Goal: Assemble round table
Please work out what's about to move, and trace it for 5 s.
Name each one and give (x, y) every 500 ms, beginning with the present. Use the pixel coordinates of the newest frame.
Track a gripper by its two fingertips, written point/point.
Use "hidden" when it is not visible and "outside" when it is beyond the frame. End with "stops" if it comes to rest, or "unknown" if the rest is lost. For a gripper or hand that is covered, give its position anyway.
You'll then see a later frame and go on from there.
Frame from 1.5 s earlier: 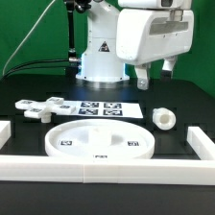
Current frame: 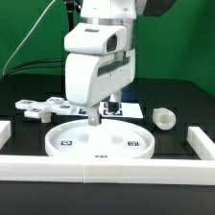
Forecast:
white round tabletop: (100, 141) (100, 142) (99, 142) (103, 143) (124, 144) (139, 145) (141, 144) stops
gripper: (96, 124)/(111, 113) (90, 150)/(105, 136) (93, 148)/(103, 139) (94, 148)/(103, 139) (115, 149)/(124, 140) (135, 150)/(143, 140) (136, 151)/(147, 139) (136, 135)/(152, 123) (139, 114)/(160, 107) (136, 111)/(165, 107) (146, 110)/(179, 110)

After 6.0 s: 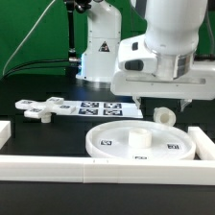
white cylindrical table leg: (164, 116) (164, 116) (164, 116) (162, 112) (160, 103) (157, 94) (156, 92) (155, 88) (152, 87) (146, 97) (143, 103)
gripper: (145, 110)/(177, 111) (146, 114)/(177, 115) (148, 118)/(179, 119) (153, 120)/(174, 121) (154, 117)/(173, 117) (146, 96)/(166, 92) (147, 91)/(168, 87) (146, 89)/(167, 86) (143, 79)/(166, 77) (135, 85)/(158, 85) (133, 92)/(156, 92)

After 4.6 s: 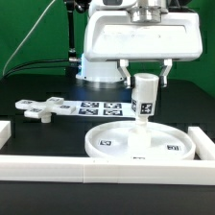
white cylindrical table leg: (144, 99) (143, 104) (143, 110) (142, 113) stops
gripper: (134, 87)/(157, 87) (133, 93)/(155, 93) (132, 98)/(155, 98) (132, 102)/(154, 102) (122, 97)/(157, 96) (119, 81)/(155, 81) (119, 87)/(154, 85) (124, 92)/(158, 88) (121, 99)/(155, 95) (127, 101)/(152, 98) (129, 101)/(151, 98)

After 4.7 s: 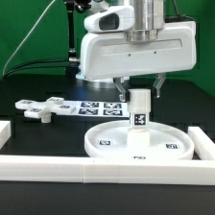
gripper: (129, 101)/(150, 98) (129, 101)/(152, 99) (133, 100)/(154, 101) (137, 100)/(153, 102) (135, 100)/(144, 103) (136, 99)/(148, 104) (133, 100)/(162, 102) (124, 101)/(161, 99) (124, 103)/(161, 98) (129, 107)/(160, 100) (133, 107)/(153, 100)

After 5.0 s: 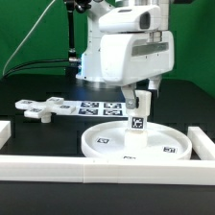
white round tabletop: (137, 144) (137, 144) (137, 144) (137, 144) (137, 144) (138, 145) (140, 145) stops
white cylindrical table leg: (138, 115) (138, 115) (138, 115) (137, 115) (138, 116) (138, 116) (139, 116) (140, 117) (142, 117) stops
gripper: (133, 107)/(153, 100) (137, 109)/(143, 100) (134, 109)/(135, 101) (133, 108)/(135, 102) (128, 108)/(141, 103) (126, 107)/(145, 104) (128, 107)/(151, 105) (132, 106)/(153, 107) (139, 105)/(153, 108) (135, 104)/(160, 109) (130, 106)/(164, 107)

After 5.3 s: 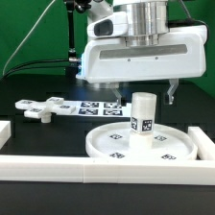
gripper: (127, 106)/(164, 104) (124, 108)/(158, 103) (128, 109)/(152, 101) (136, 109)/(148, 100) (148, 110)/(146, 99) (151, 112)/(140, 100) (148, 110)/(139, 102) (147, 109)/(140, 102) (141, 109)/(146, 102) (137, 108)/(151, 104) (134, 107)/(155, 105)

